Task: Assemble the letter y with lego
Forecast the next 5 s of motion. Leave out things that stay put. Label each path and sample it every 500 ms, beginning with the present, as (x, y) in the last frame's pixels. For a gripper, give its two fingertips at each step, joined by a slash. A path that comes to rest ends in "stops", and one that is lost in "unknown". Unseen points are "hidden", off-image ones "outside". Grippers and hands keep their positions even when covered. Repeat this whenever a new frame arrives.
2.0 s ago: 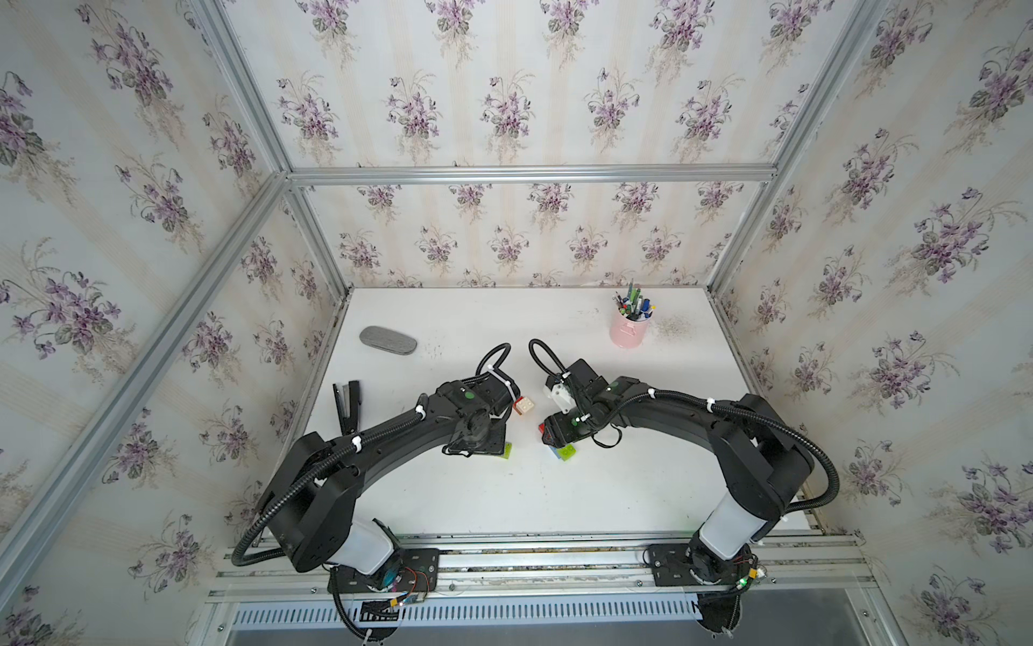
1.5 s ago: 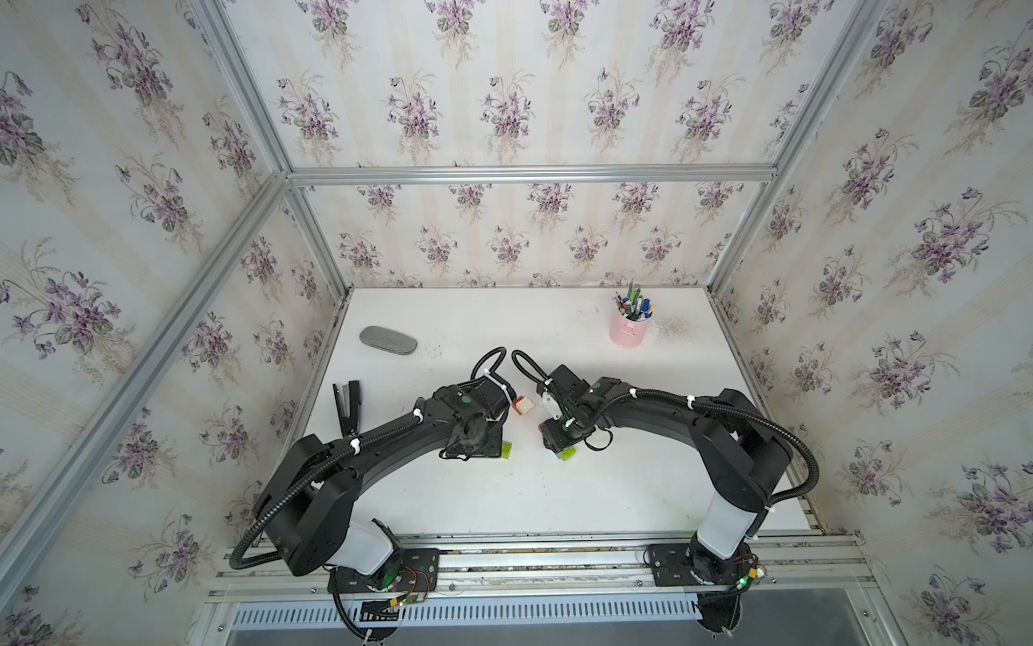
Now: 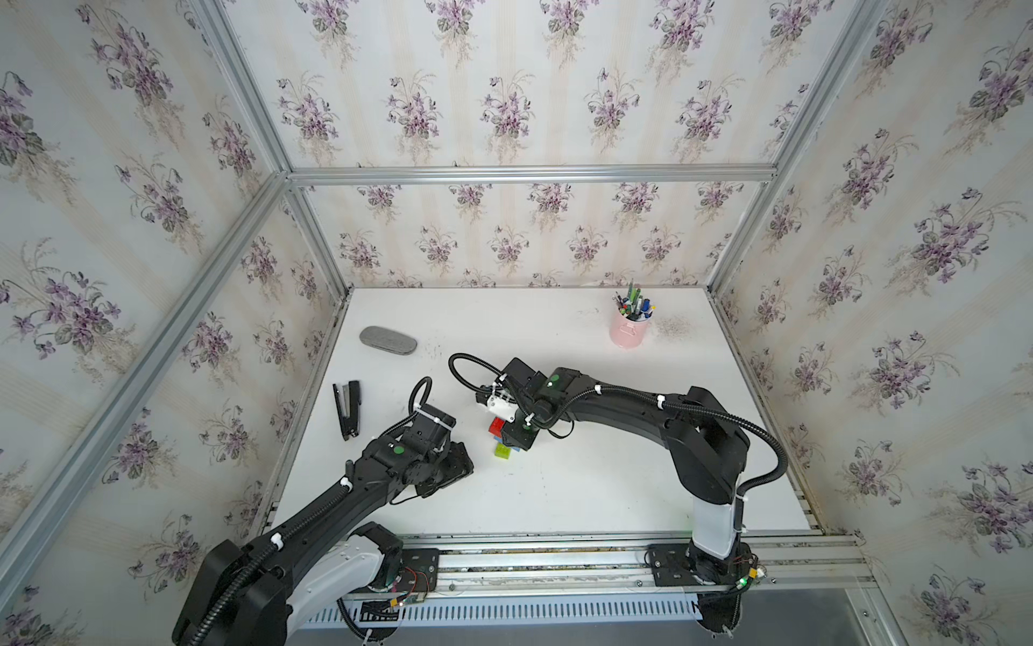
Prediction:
red, blue and green lego assembly: (510, 434) (504, 441) (502, 444) (500, 444) (499, 446) (518, 437) (549, 423) (570, 417) stops
robot's left gripper: (445, 480)/(472, 466) (446, 482)/(472, 467) (445, 483)/(471, 469) (444, 485)/(470, 470) (443, 486)/(469, 471) (444, 482)/(470, 467) (455, 458)/(481, 445) stops
robot's right gripper: (505, 443)/(511, 433) (502, 450)/(507, 438) (501, 452)/(506, 440) (499, 453)/(503, 441) (501, 458)/(504, 446) (510, 450)/(515, 439) (545, 424)/(554, 416) (563, 421)/(573, 416) (563, 421)/(578, 413) (537, 395)/(559, 383) (513, 406)/(531, 394)

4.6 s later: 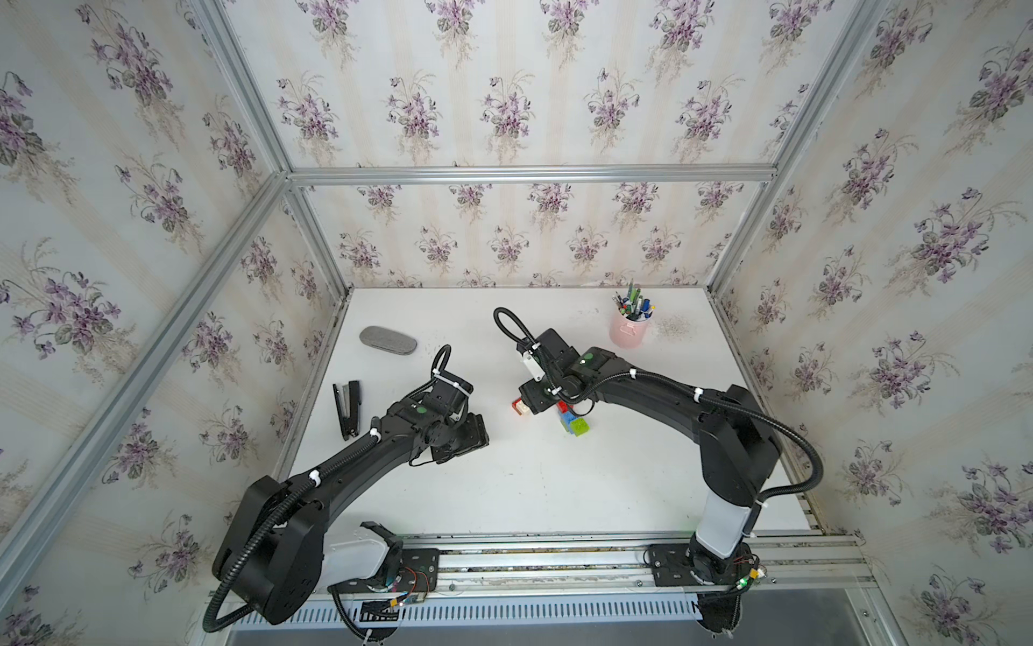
red and white lego piece: (523, 405) hidden hidden (507, 444) stops
robot's left gripper: (460, 450)/(487, 439) (457, 455)/(484, 443) (452, 457)/(479, 445) (448, 458)/(475, 445) (456, 454)/(483, 442) (476, 447)/(501, 435) (481, 451)/(505, 440) stops
robot's right gripper: (524, 400)/(545, 387) (513, 408)/(529, 398) (510, 420)/(518, 413) (504, 450)/(512, 437) (509, 433)/(521, 416) (549, 409)/(568, 399) (557, 414)/(577, 406) (562, 422)/(581, 415) stops

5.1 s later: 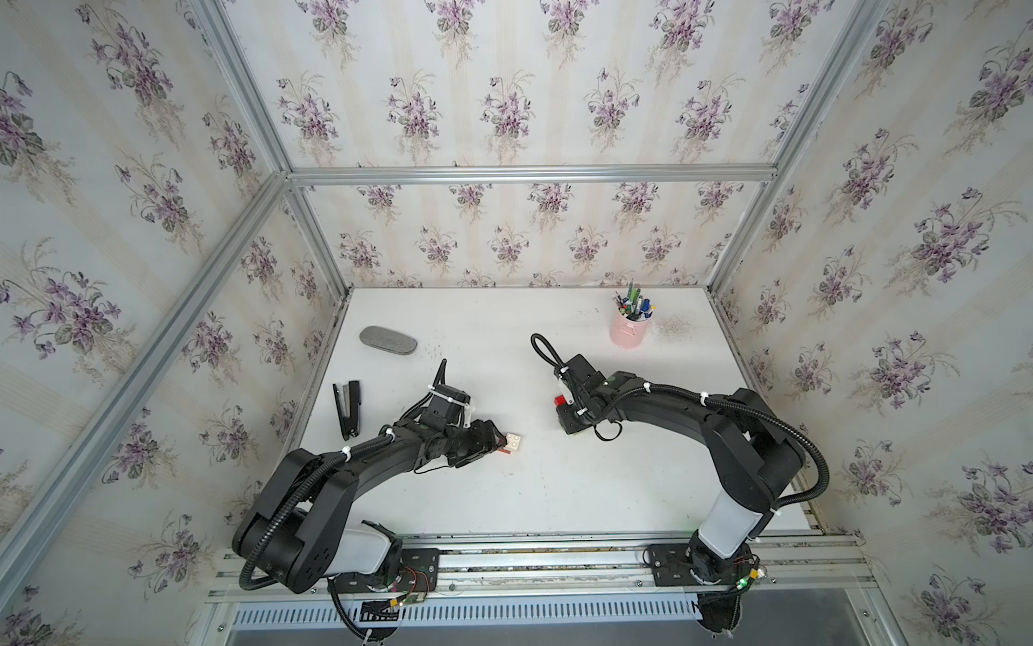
red, blue and green lego assembly: (571, 417) (570, 416) (565, 416) (550, 422) (535, 429) (529, 432) stops
robot's right gripper: (563, 423)/(574, 419) (561, 423)/(573, 418) (559, 421)/(569, 416) (542, 426)/(550, 418) (526, 436)/(532, 425) stops

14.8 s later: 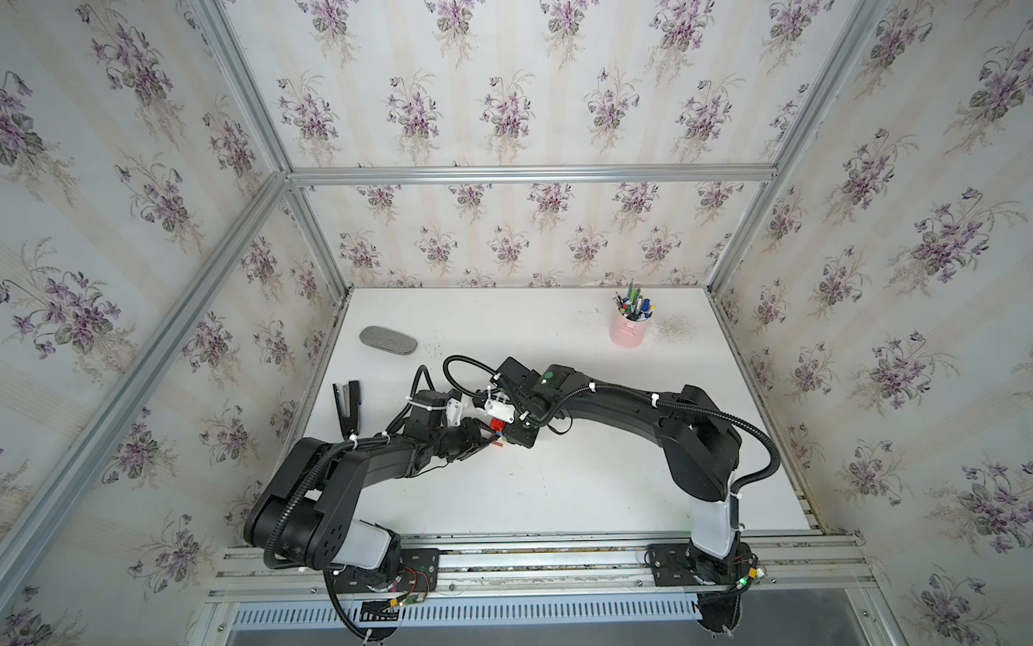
red, blue and green lego assembly: (512, 433) (512, 431) (513, 427) (512, 425) (518, 414) (529, 418) (529, 427) (528, 434) stops
small lime green lego brick: hidden hidden hidden hidden hidden (520, 428) (517, 436) (514, 443) stops
robot's left gripper: (487, 448)/(497, 441) (485, 447)/(496, 440) (477, 451)/(492, 441) (475, 453)/(489, 442) (467, 455)/(482, 443) stops
robot's right gripper: (511, 439)/(516, 428) (510, 438)/(515, 427) (512, 433)/(518, 422) (511, 432)/(516, 421) (512, 422)/(517, 412) (523, 426)/(530, 418) (520, 442)/(525, 436) (519, 447)/(524, 442) (519, 445)/(527, 439) (531, 439)/(542, 429) (535, 458)/(548, 445)

